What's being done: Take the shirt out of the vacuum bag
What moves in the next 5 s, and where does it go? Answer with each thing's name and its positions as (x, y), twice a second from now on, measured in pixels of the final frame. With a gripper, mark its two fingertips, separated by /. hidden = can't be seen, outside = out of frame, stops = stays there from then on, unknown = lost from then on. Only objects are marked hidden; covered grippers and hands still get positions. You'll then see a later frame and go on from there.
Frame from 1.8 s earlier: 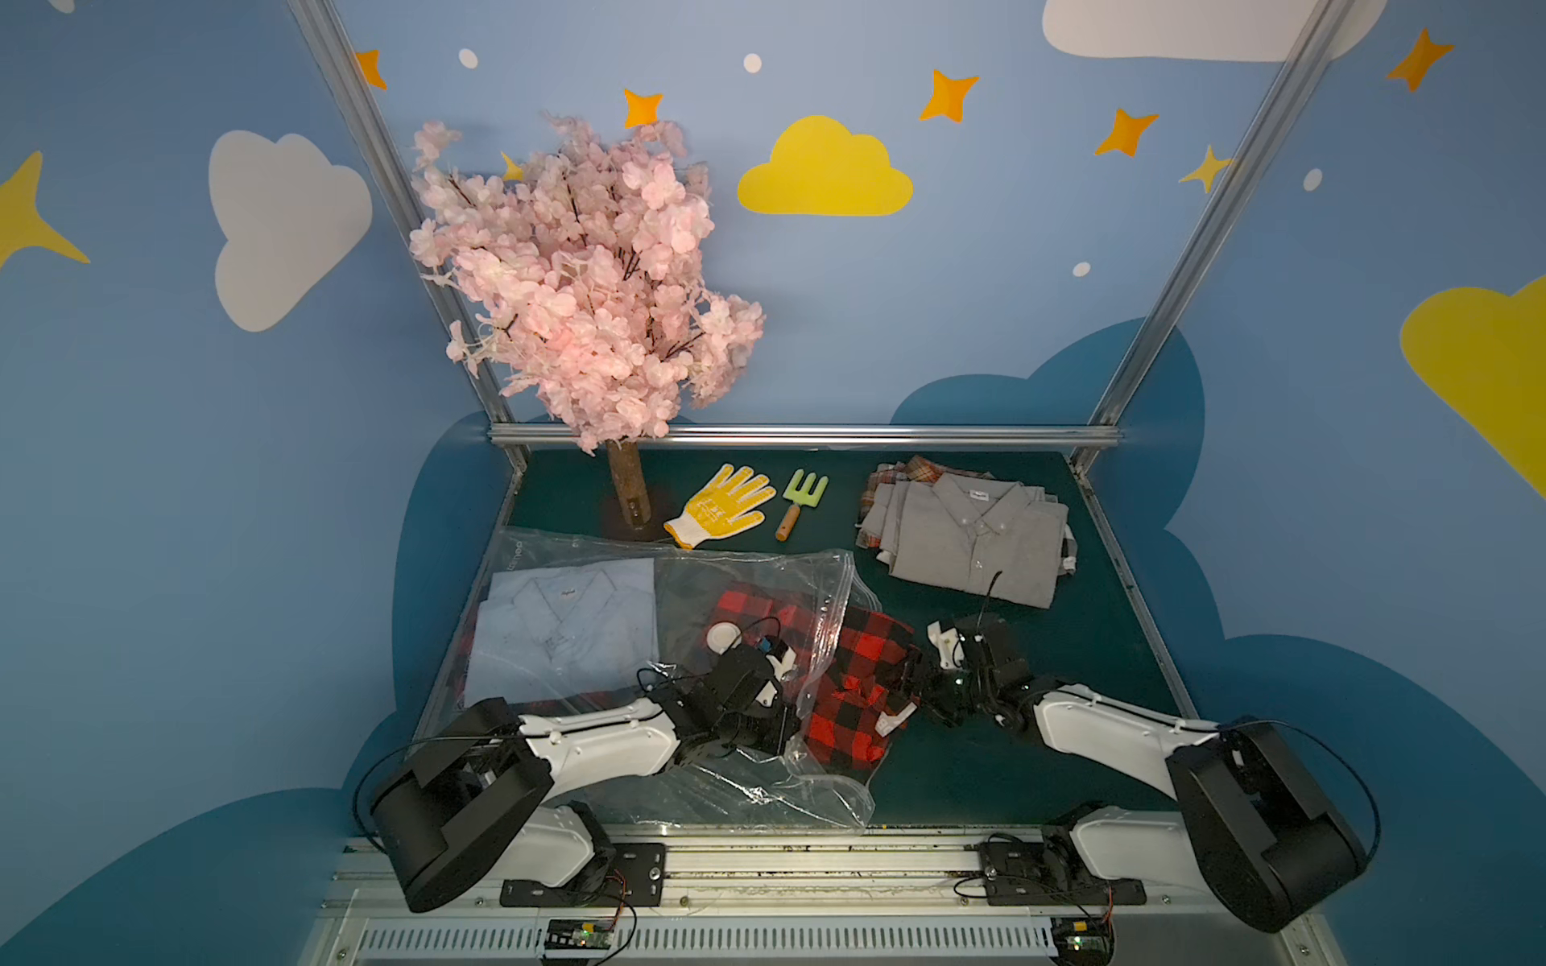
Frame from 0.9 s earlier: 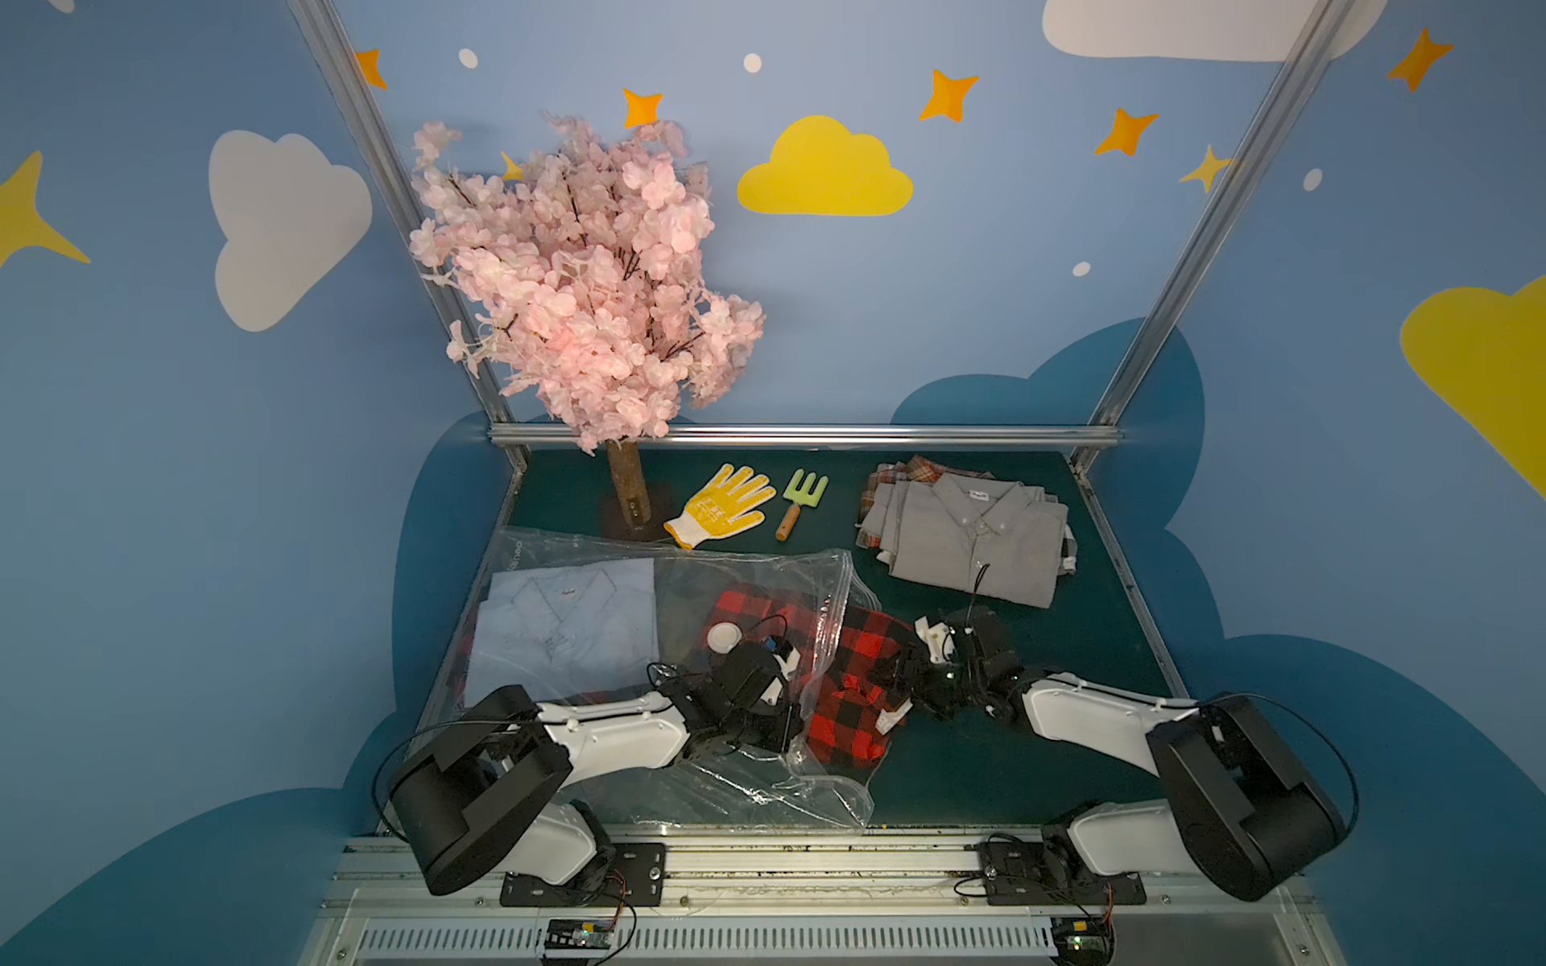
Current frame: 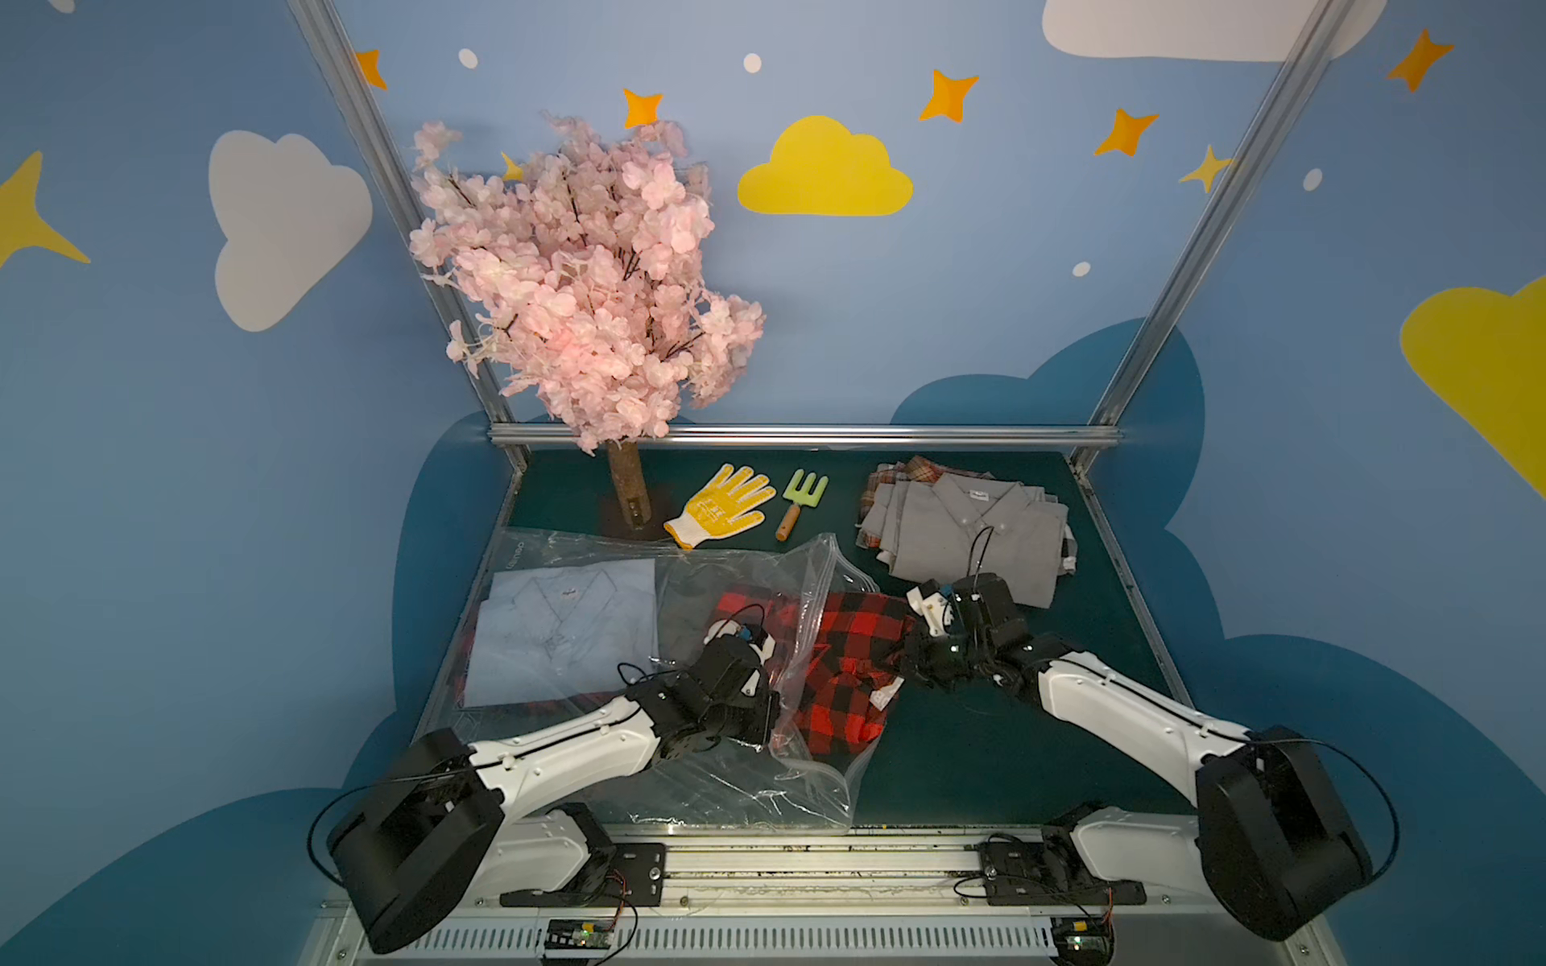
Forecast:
red and black plaid shirt: (816, 664) (819, 669) (819, 671) (821, 671) (819, 671) (829, 664) (864, 639) (893, 569) (889, 512) (888, 475) (903, 497)
robot's left gripper: (778, 710)/(778, 710) (795, 714)/(795, 714) (800, 717)/(800, 717) (802, 717)/(802, 717) (802, 718)/(802, 718) (804, 712)/(805, 712) (803, 706)/(803, 706) (800, 710)/(800, 710) (803, 710)/(803, 710) (808, 709)/(808, 709) (815, 705)/(815, 705)
robot's right gripper: (875, 661)/(877, 661) (874, 671)/(883, 676) (873, 684)/(890, 693) (875, 708)/(899, 719) (876, 705)/(884, 709) (875, 669)/(876, 669) (902, 617)/(904, 618) (921, 506)/(923, 507) (910, 436)/(912, 437) (902, 406)/(903, 406) (925, 417)/(926, 417)

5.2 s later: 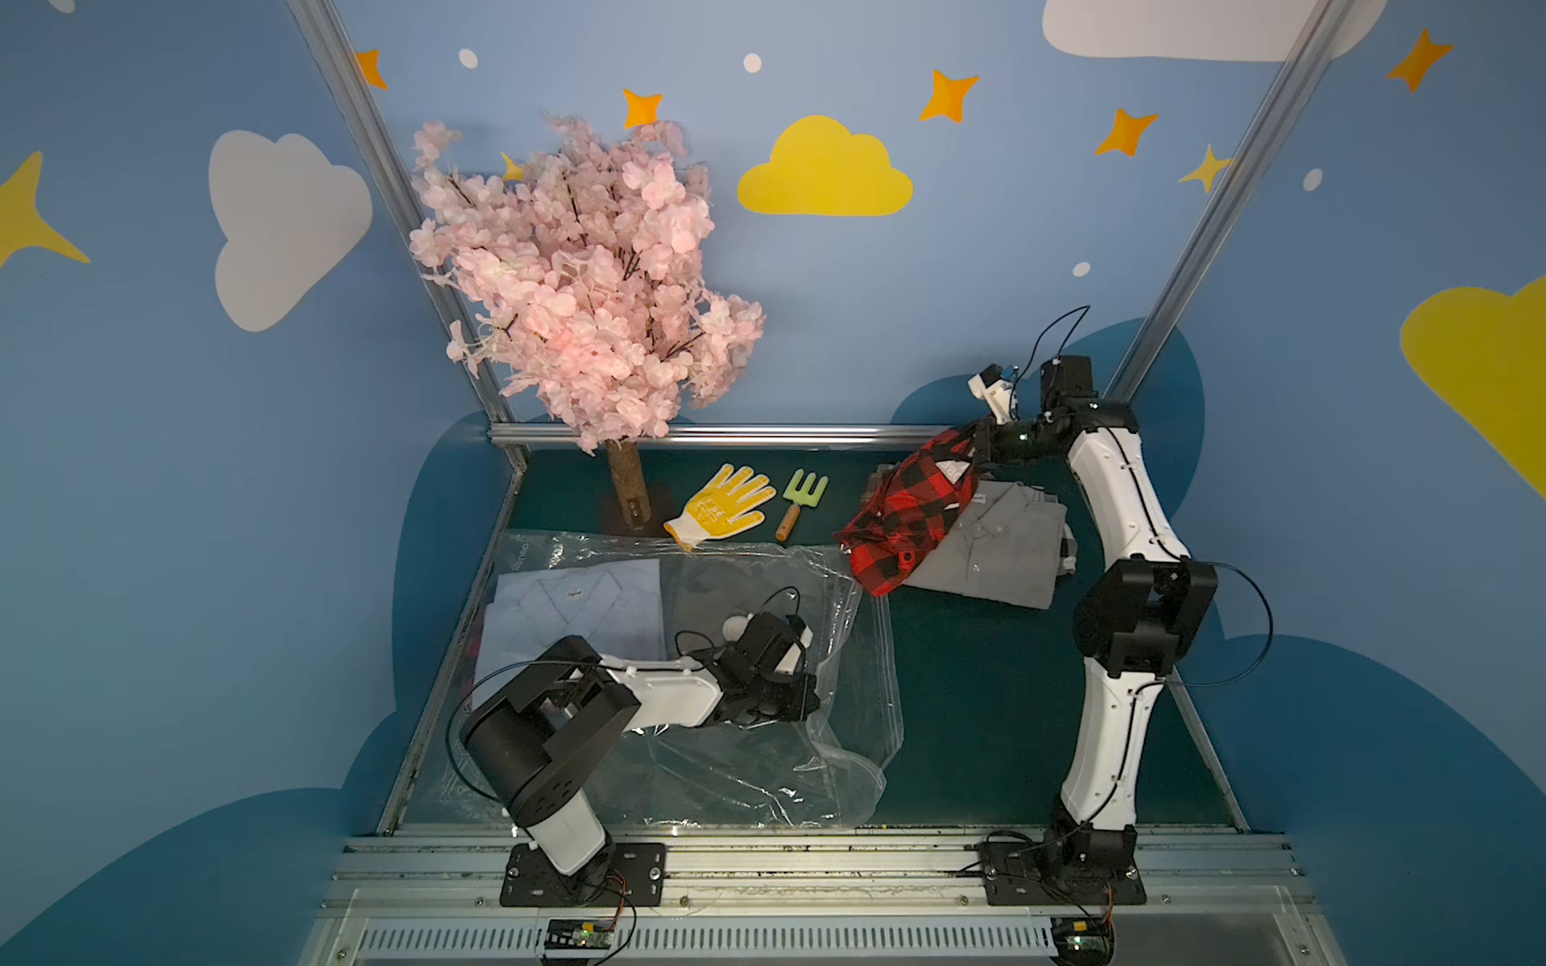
red and black plaid shirt: (911, 512) (930, 519) (951, 536) (967, 549) (971, 551) (971, 551) (971, 551) (971, 551) (971, 551) (973, 541) (976, 531)
robot's right gripper: (944, 448)/(945, 449) (998, 472)/(1000, 472) (1029, 514)/(1045, 528) (1063, 522)/(1088, 553) (1100, 534)/(1131, 571) (1013, 545)/(1044, 572) (943, 566)/(984, 576) (952, 553)/(996, 551) (975, 564)/(975, 564) (994, 523)/(995, 523) (1006, 482)/(1007, 482)

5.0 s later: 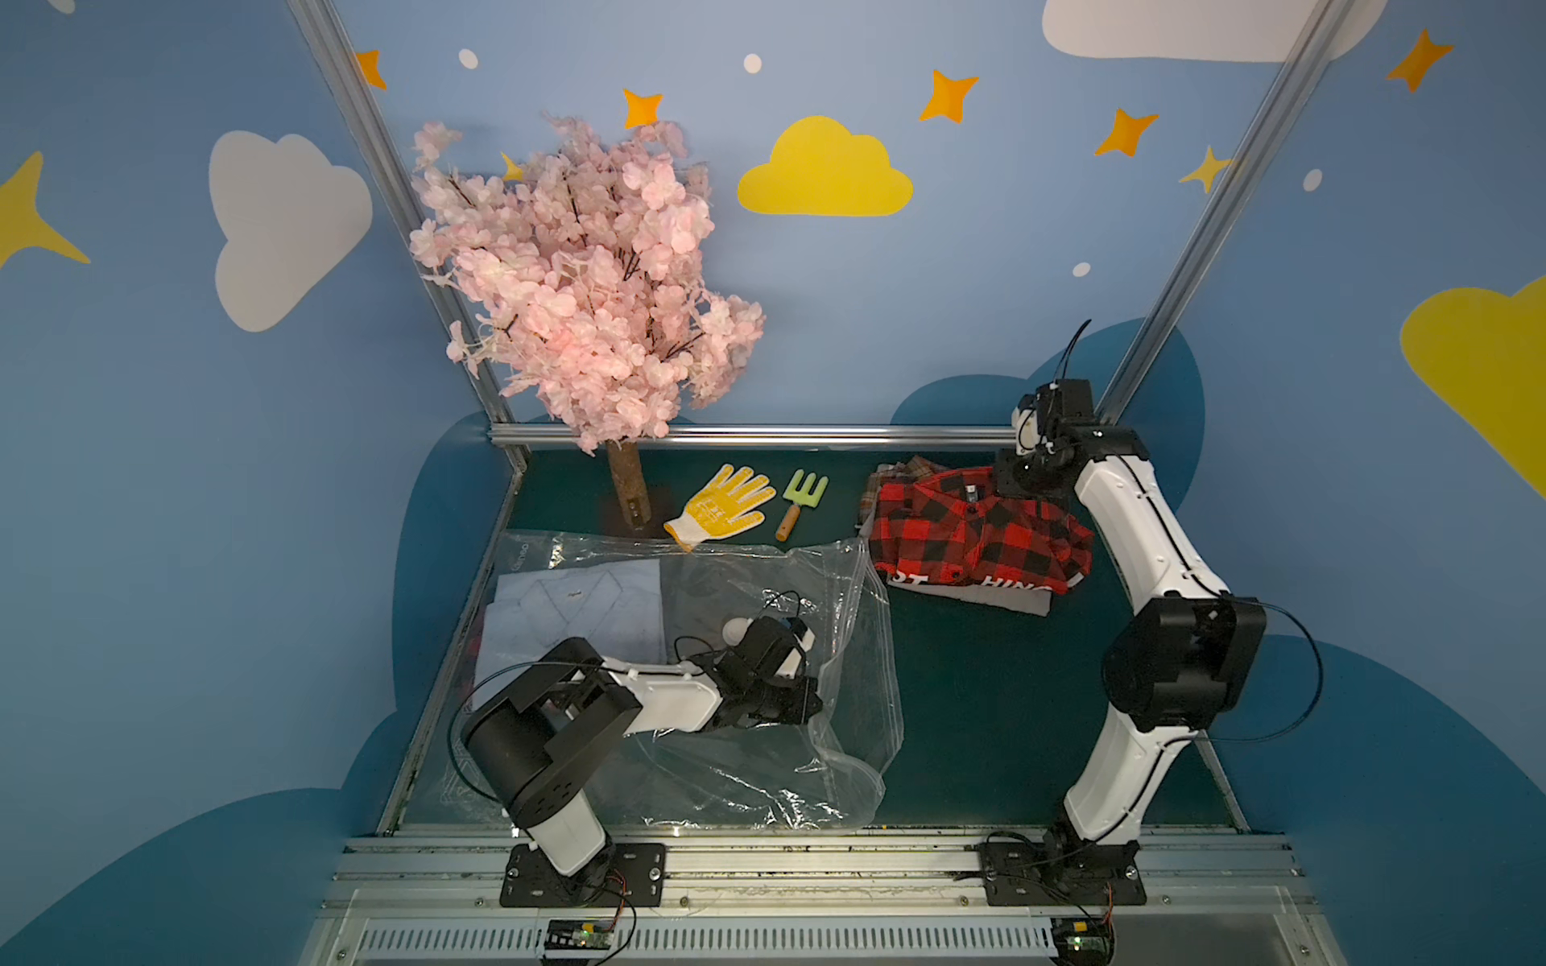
robot's left gripper: (820, 706)/(820, 706) (822, 706)/(822, 706) (822, 705)/(823, 705) (823, 705)/(823, 705) (812, 718)/(812, 718) (813, 702)/(813, 702) (821, 676)/(822, 677) (842, 661)/(843, 661) (886, 645)/(887, 645) (878, 647)/(901, 655) (601, 600)/(643, 567)
robot's right gripper: (1006, 482)/(1007, 482) (979, 478)/(1008, 480) (1005, 487)/(1049, 494) (990, 522)/(1022, 532) (989, 523)/(1018, 540) (958, 516)/(980, 538) (887, 612)/(899, 626) (817, 647)/(824, 654) (776, 644)/(783, 652) (778, 652)/(788, 661) (780, 653)/(792, 662)

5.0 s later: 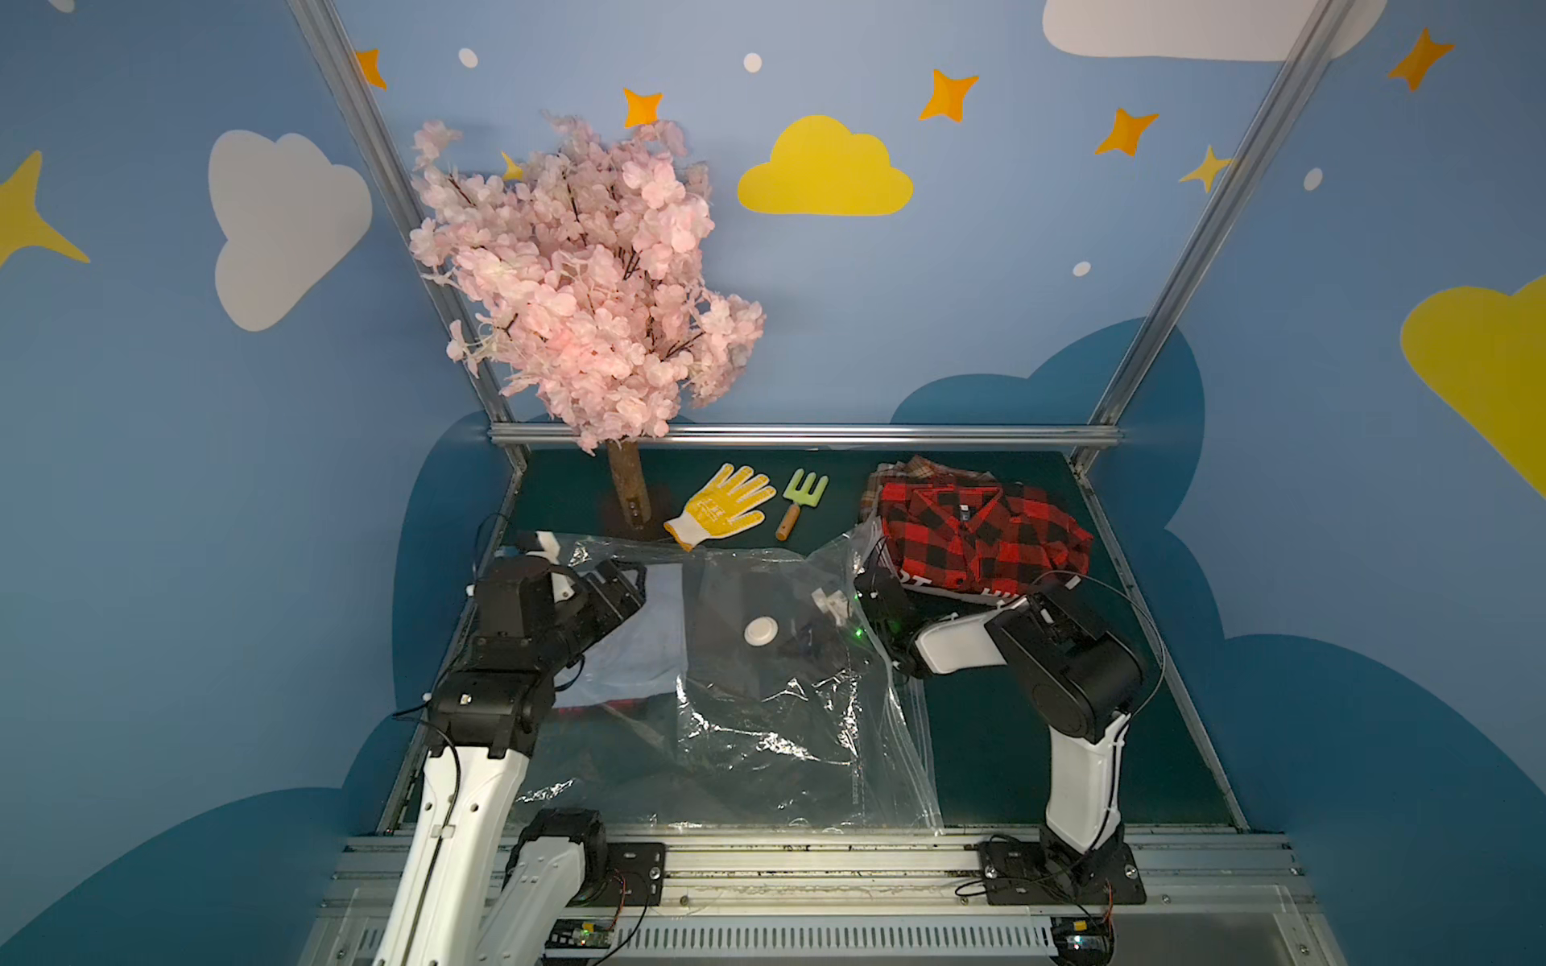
robot's left gripper: (601, 600)/(643, 568) (516, 714)/(533, 648) (470, 762)/(476, 693) (477, 802)/(478, 743) (471, 790)/(472, 755) (471, 775)/(471, 712) (476, 762)/(475, 739) (477, 736)/(477, 735) (451, 740)/(474, 673) (493, 720)/(537, 665) (591, 714)/(634, 668)
robot's right gripper: (780, 653)/(792, 662) (782, 656)/(794, 665) (786, 661)/(800, 670) (789, 665)/(805, 673) (788, 665)/(804, 674) (782, 666)/(799, 675) (781, 667)/(798, 675) (780, 668)/(797, 675) (780, 668)/(797, 676) (782, 673)/(800, 681) (810, 647)/(828, 658)

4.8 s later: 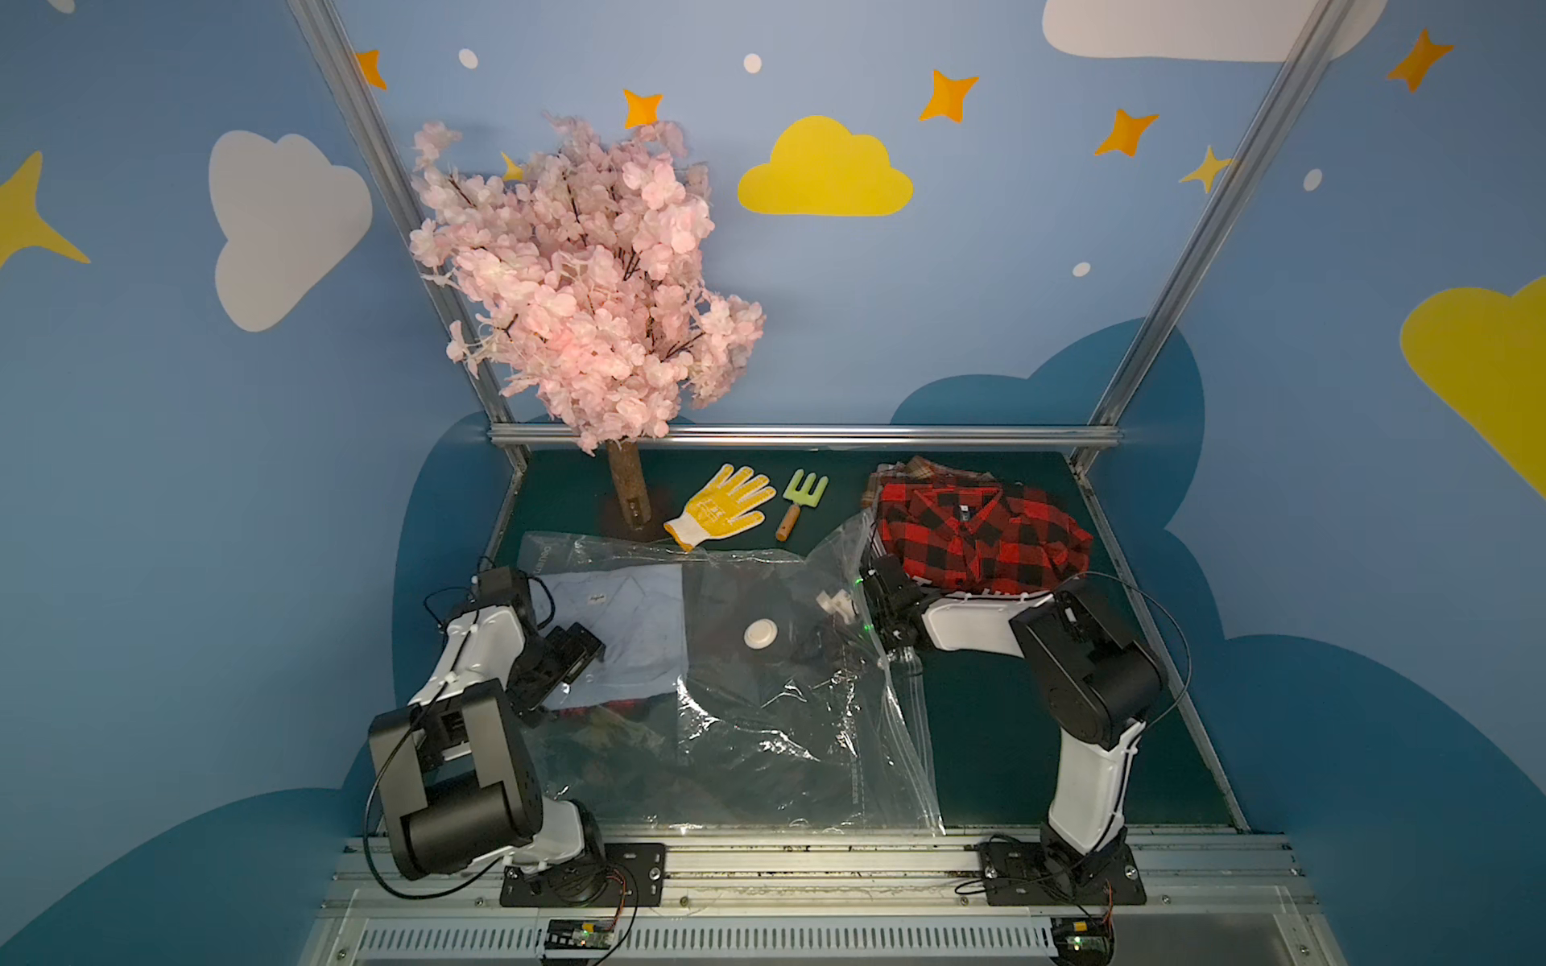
clear plastic vacuum bag: (698, 683) (708, 676) (725, 668) (725, 673) (720, 679) stops
light blue folded shirt: (594, 638) (604, 630) (619, 623) (627, 622) (628, 623) (628, 623) (628, 623) (628, 623) (627, 622) (627, 618) (630, 610)
robot's left gripper: (553, 711)/(597, 661) (638, 710)/(681, 667) (738, 676)/(777, 638) (672, 669)/(717, 629) (515, 725)/(544, 659) (494, 795)/(499, 726) (516, 815)/(507, 750) (512, 810)/(503, 749) (502, 758)/(502, 747) (504, 709)/(504, 709) (489, 627)/(489, 627)
robot's right gripper: (795, 661)/(812, 671) (823, 637)/(840, 649) (849, 630)/(868, 642) (841, 633)/(860, 644) (838, 634)/(856, 645) (837, 637)/(855, 647) (836, 641)/(854, 651) (832, 642)/(850, 652) stops

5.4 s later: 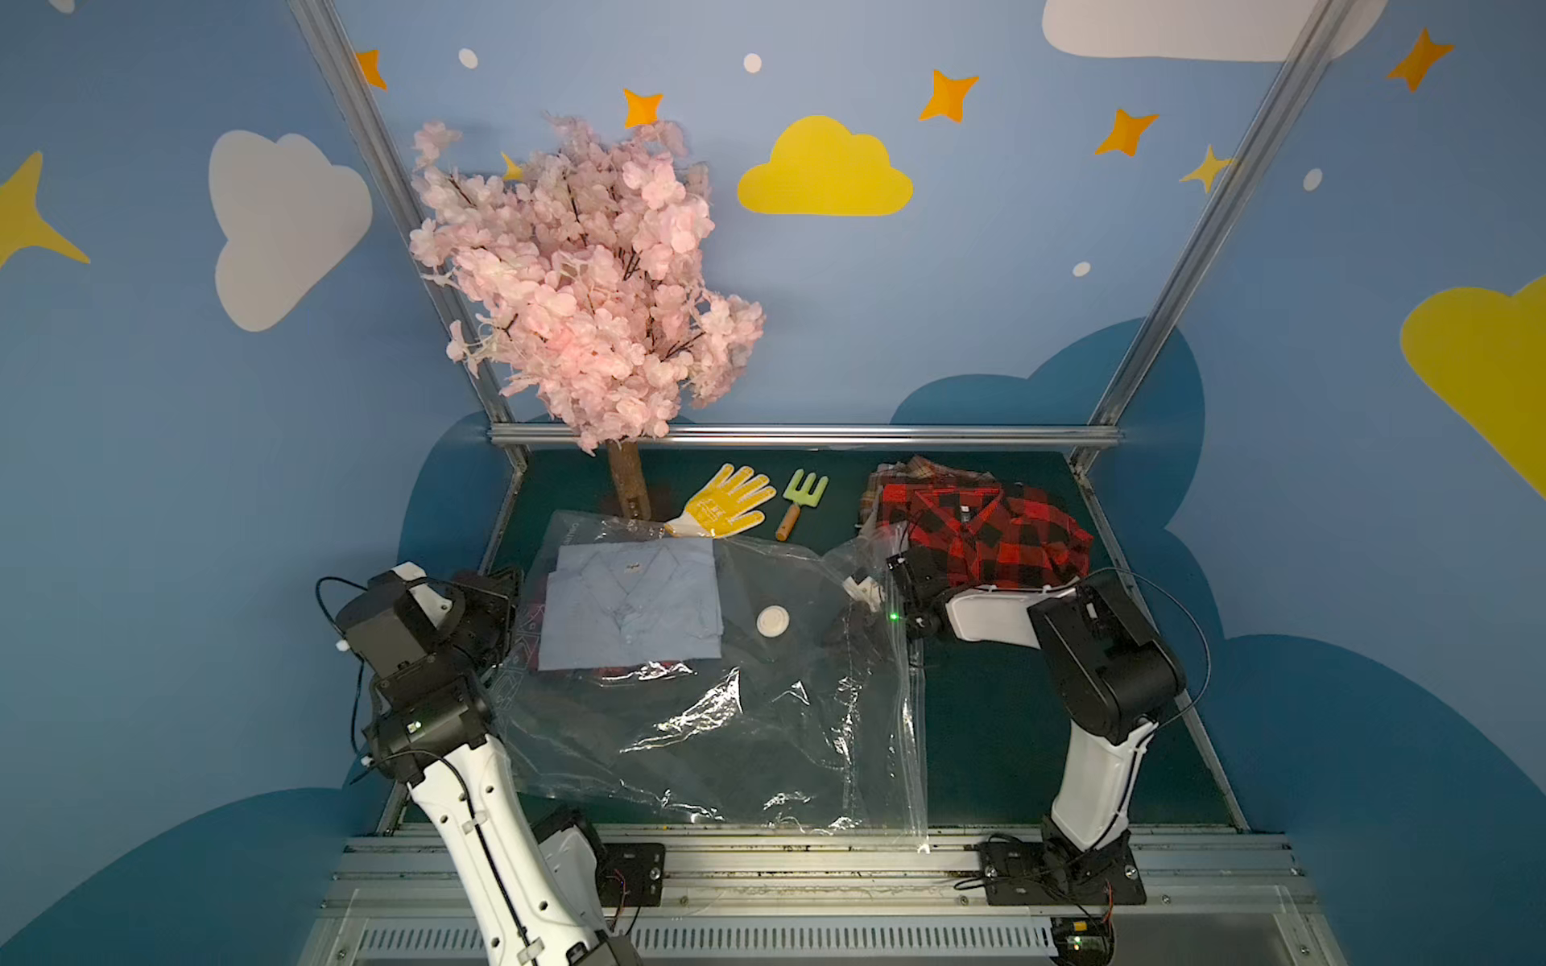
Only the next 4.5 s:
clear plastic vacuum bag: (713, 674) (713, 674) (713, 674) (713, 674) (713, 674) (713, 674) (710, 674) (711, 671) (722, 657) (746, 653)
robot's left gripper: (516, 568)/(516, 568) (513, 646)/(511, 593) (491, 705)/(475, 644) (497, 717)/(479, 661) (518, 701)/(513, 673) (524, 681)/(524, 681) (497, 681)/(498, 680) (506, 639)/(506, 639) (550, 552)/(550, 552) (584, 495)/(584, 495)

